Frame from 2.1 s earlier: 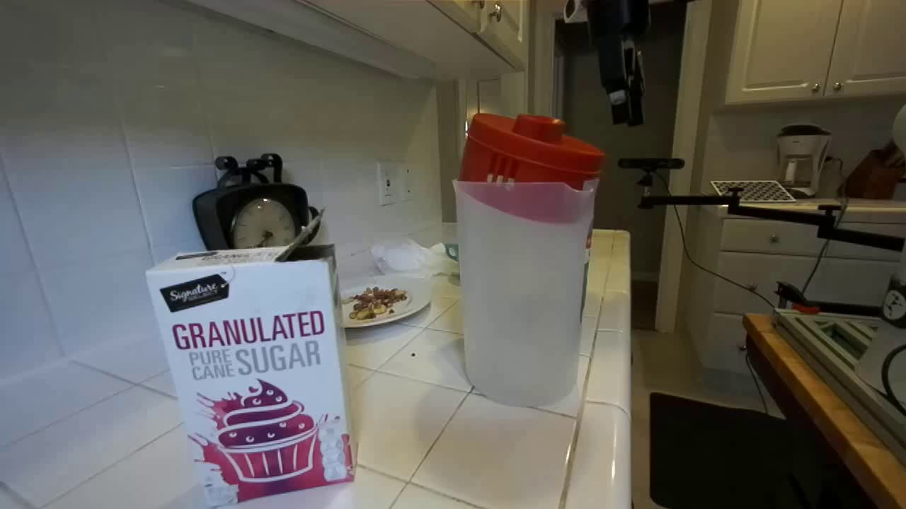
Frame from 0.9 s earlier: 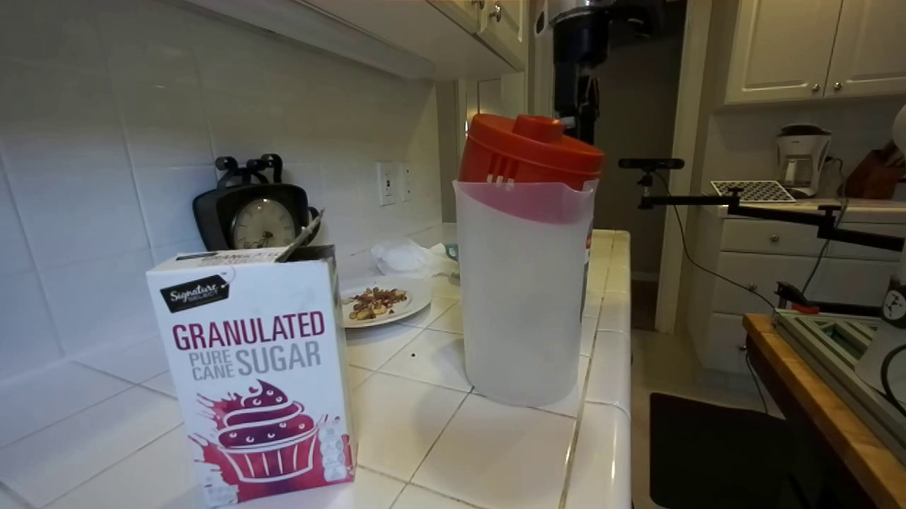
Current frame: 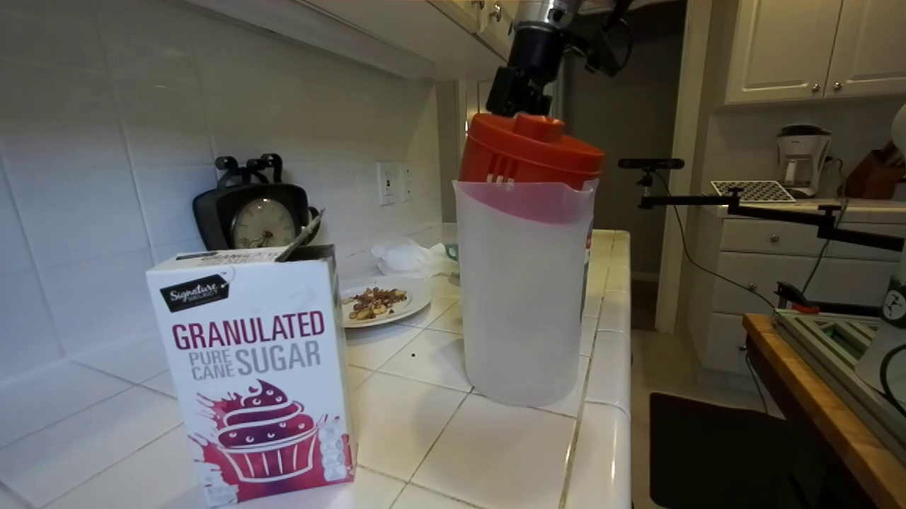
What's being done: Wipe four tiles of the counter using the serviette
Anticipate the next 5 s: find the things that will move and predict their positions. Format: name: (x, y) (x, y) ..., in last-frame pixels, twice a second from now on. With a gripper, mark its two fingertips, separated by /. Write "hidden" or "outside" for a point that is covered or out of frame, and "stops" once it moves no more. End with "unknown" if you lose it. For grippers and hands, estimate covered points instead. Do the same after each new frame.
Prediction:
gripper: (519, 156)/(495, 148) (476, 187)/(448, 182) (446, 199)/(417, 199) (442, 205)/(412, 206) (437, 221)/(407, 224) (420, 236)/(390, 241) (412, 255)/(382, 263) (404, 258)/(381, 264) stops

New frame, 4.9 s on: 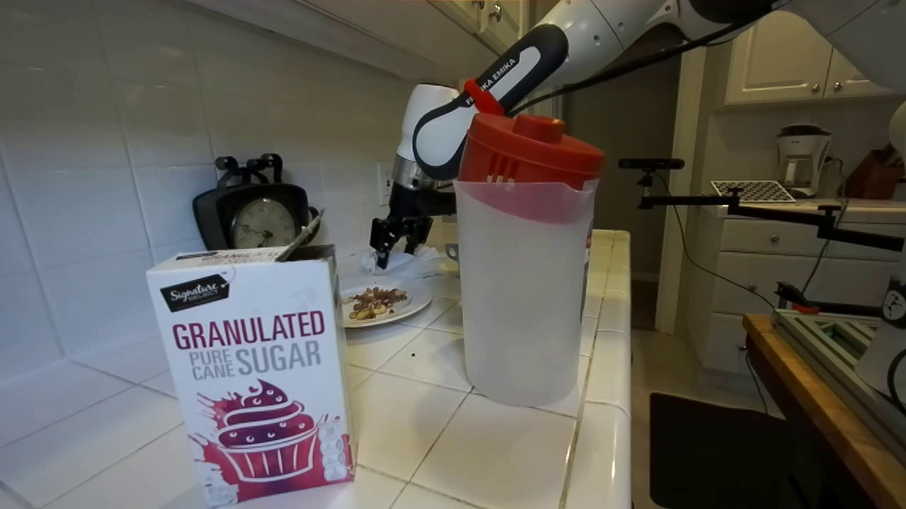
white crumpled serviette: (403, 263) (403, 263) (403, 263) (403, 263) (403, 263) (403, 263) (403, 263) (403, 263) (401, 263) (405, 262) (427, 260)
gripper: (404, 259)/(381, 265) (404, 259)/(381, 265) (404, 259)/(381, 265) (404, 259)/(381, 265) (404, 259)/(381, 265) (404, 259)/(381, 265) (404, 258)/(381, 264) (408, 255)/(378, 263) (401, 260)/(384, 265) (396, 263)/(396, 263) (430, 252)/(429, 252)

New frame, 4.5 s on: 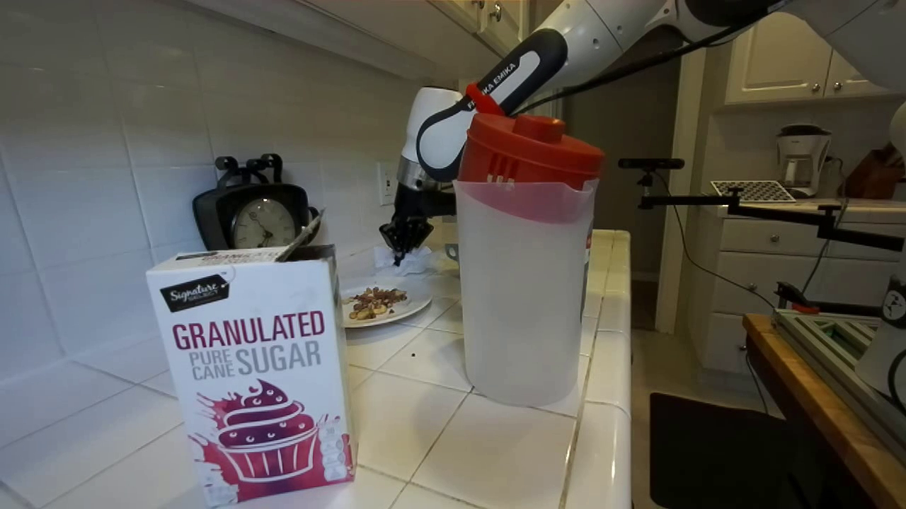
white crumpled serviette: (405, 262) (428, 260) (448, 260) (449, 265) (463, 265) (460, 256) (466, 254) stops
gripper: (398, 263)/(397, 263) (432, 251)/(431, 251) (445, 251)/(444, 251) (440, 259)/(440, 260) (461, 252)/(461, 252) (460, 251)/(459, 251) (426, 263)/(425, 263) (462, 248)/(461, 249) (452, 251)/(451, 251) (424, 260)/(423, 260) (459, 247)/(458, 247)

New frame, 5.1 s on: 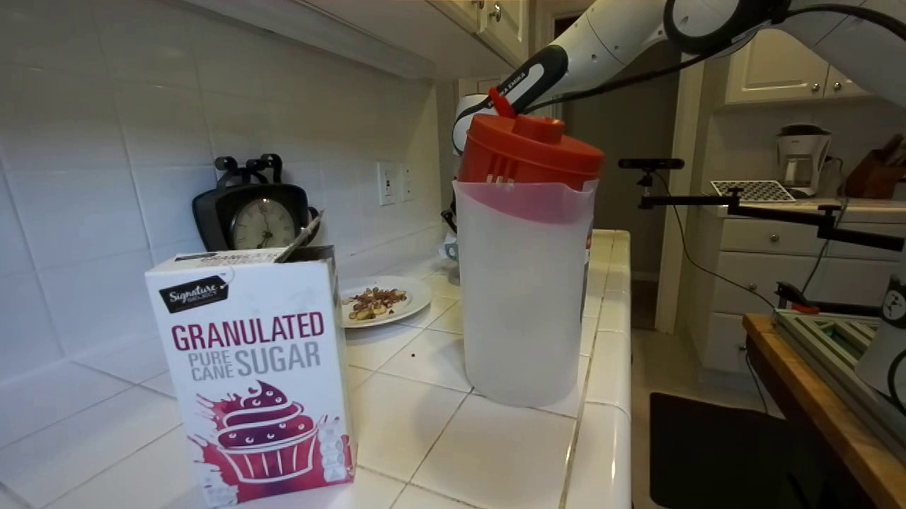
white crumpled serviette: (467, 252) (438, 257) (438, 256) (442, 253) (433, 251) (427, 250) (422, 250) stops
gripper: (463, 246)/(462, 246) (435, 256)/(435, 256) (430, 258)/(430, 258) (443, 253)/(443, 253) (433, 248)/(433, 248) (412, 235)/(412, 235) (420, 236)/(405, 237) (450, 231)/(419, 233) (487, 219)/(457, 223) (532, 208)/(505, 215) (572, 197)/(551, 204)

